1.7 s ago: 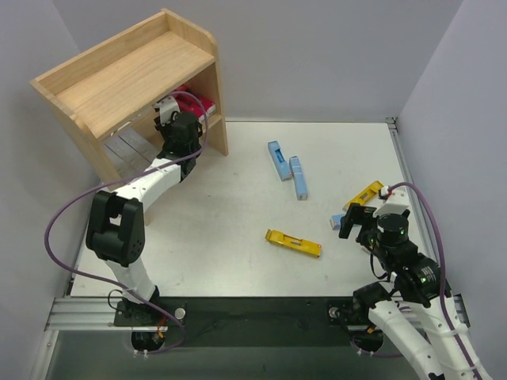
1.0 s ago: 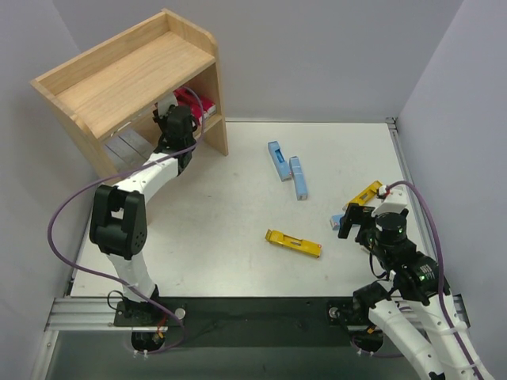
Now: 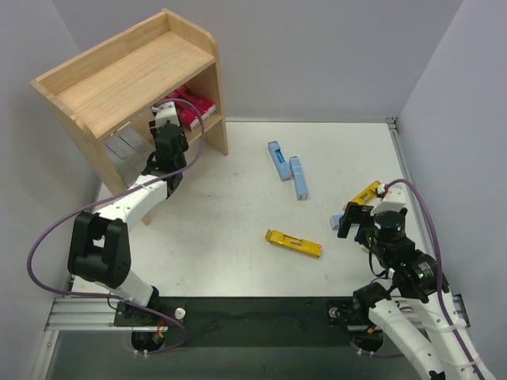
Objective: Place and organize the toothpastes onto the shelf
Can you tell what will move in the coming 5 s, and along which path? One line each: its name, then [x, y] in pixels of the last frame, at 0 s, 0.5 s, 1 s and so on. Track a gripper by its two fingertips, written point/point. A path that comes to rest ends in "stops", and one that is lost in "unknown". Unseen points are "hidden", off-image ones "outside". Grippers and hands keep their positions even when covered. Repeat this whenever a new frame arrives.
robot's left gripper: [163, 132]/[175, 129] [181, 138]/[197, 138] [186, 146]/[206, 149] [182, 168]/[201, 173] [173, 172]/[192, 176] [176, 161]/[195, 166] [163, 136]/[174, 143] [159, 129]/[166, 137] [141, 133]/[148, 141] [141, 131]/[149, 139] [165, 127]/[174, 135]

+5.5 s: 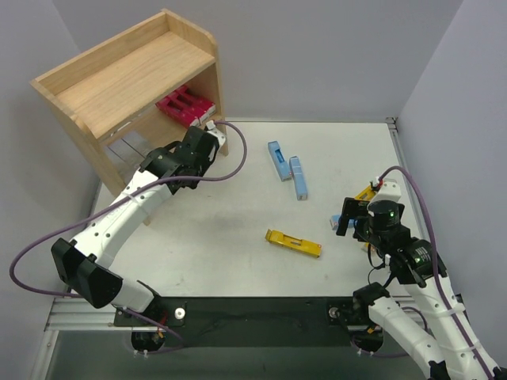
robot's left gripper: [178, 170]/[189, 177] [167, 173]/[177, 179] [163, 173]/[173, 178] [165, 175]/[176, 180] [157, 181]/[168, 187] [152, 180]/[163, 186] [165, 183]/[175, 189] [168, 173]/[178, 179] [165, 172]/[175, 177] [206, 177]/[225, 188] [208, 200]/[234, 206]
robot's right gripper: [340, 220]/[370, 223] [339, 220]/[370, 223] [339, 220]/[369, 223] [338, 220]/[369, 223] [337, 221]/[367, 223] [337, 221]/[367, 223] [337, 221]/[367, 223] [337, 221]/[367, 223] [336, 221]/[366, 224] [327, 225]/[356, 226] [302, 237]/[328, 237]

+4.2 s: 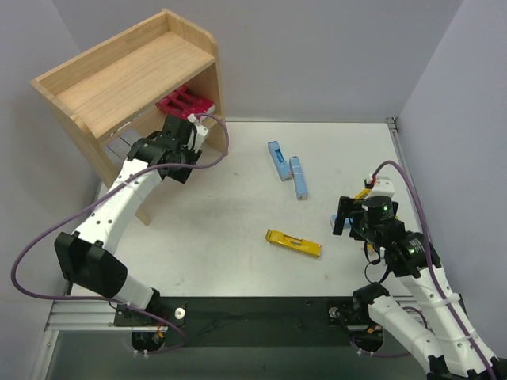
yellow toothpaste box: [293, 243] [289, 245] [284, 246] [280, 248] hidden hidden hidden hidden [240, 89] [209, 62] [170, 40]
robot's left gripper: [171, 170]/[183, 177] [212, 193]/[237, 202] [209, 203]/[234, 207] [210, 214]/[236, 216] [229, 244]/[255, 253] [257, 256]/[283, 262] [257, 261]/[276, 263] [262, 259]/[275, 260] [263, 184]/[277, 184] [201, 95]/[218, 91] [165, 74]/[181, 69]
robot's right gripper: [336, 221]/[365, 224] [316, 232]/[343, 231] [294, 239]/[318, 239] [262, 264]/[285, 261] [285, 227]/[308, 229] [315, 230]/[340, 235] [318, 233]/[344, 237] [322, 232]/[349, 235] [331, 227]/[359, 230] [337, 229]/[366, 231] [344, 231]/[373, 234]

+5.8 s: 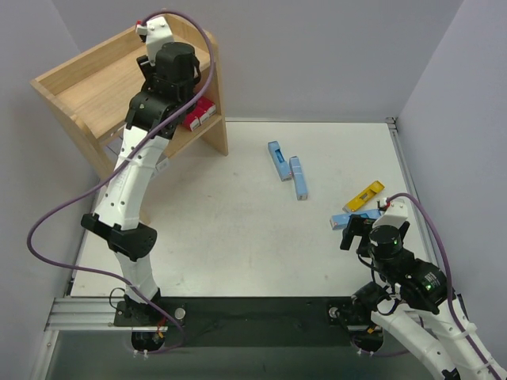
yellow toothpaste box: hidden hidden [166, 64] [168, 66] [168, 59] [169, 49] [181, 42] stops
robot's left gripper: [157, 80]/[175, 73] [161, 83]/[190, 75] [140, 78]/[171, 74] [156, 78]/[185, 81] [157, 63]/[175, 61] [165, 54]/[181, 50] [178, 45]/[193, 41] [182, 43]/[197, 39] [168, 45]/[192, 39] [161, 70]/[188, 67] [209, 154]/[233, 167]
robot's right gripper: [344, 231]/[373, 234] [344, 231]/[373, 234] [344, 231]/[373, 234] [343, 231]/[372, 234] [343, 231]/[372, 234] [343, 231]/[372, 234] [343, 231]/[372, 234] [342, 231]/[371, 234] [342, 230]/[371, 233] [345, 221]/[376, 225] [364, 205]/[387, 222]

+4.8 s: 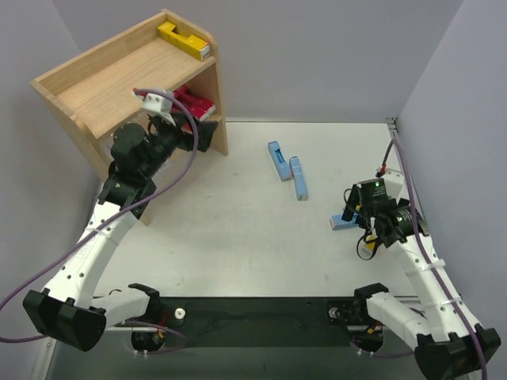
yellow toothpaste box: [364, 196] [364, 196] [363, 196] [362, 196] [334, 196] [307, 196] [304, 199] [305, 200] [295, 184] [251, 121] [204, 69]
robot's left gripper: [190, 114]/[217, 122] [221, 180]/[242, 197] [231, 198]/[251, 216] [238, 205]/[257, 223] [260, 202]/[279, 222] [276, 208]/[297, 219] [289, 218]/[310, 225] [301, 224]/[312, 227] [297, 219]/[307, 220] [265, 155]/[276, 151] [220, 91]/[226, 80]
robot's right gripper: [352, 215]/[381, 224] [372, 185]/[391, 205] [367, 179]/[381, 196] [368, 185]/[374, 192] [345, 165]/[352, 171] [304, 174]/[313, 177] [300, 179]/[309, 182] [301, 178]/[310, 181] [298, 174]/[320, 182] [332, 170]/[359, 178] [340, 187]/[368, 194]

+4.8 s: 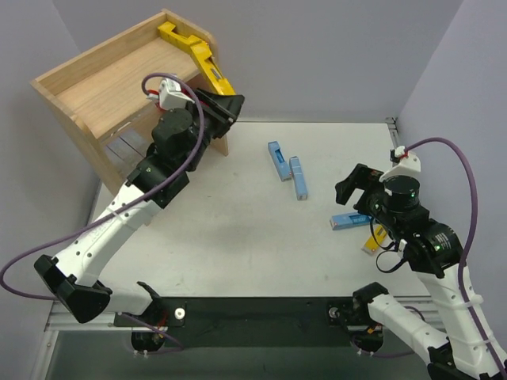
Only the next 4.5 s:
yellow toothpaste box: [213, 72] [190, 64] [172, 57] [174, 55] [174, 57] [166, 60] [169, 62] stops
robot's left gripper: [234, 105]/[242, 96] [210, 86]/[214, 73] [196, 75]/[197, 59] [195, 74]/[196, 45] [197, 77]/[198, 46] [181, 80]/[188, 47] [183, 92]/[195, 62] [174, 100]/[202, 80] [128, 69]/[169, 68] [149, 69]/[183, 77]
robot's right gripper: [338, 185]/[366, 193] [344, 188]/[373, 195] [349, 188]/[378, 196] [349, 189]/[378, 197] [349, 190]/[378, 197] [348, 190]/[376, 198] [347, 191]/[375, 198] [346, 193]/[374, 200] [343, 194]/[371, 200] [342, 196]/[370, 202]

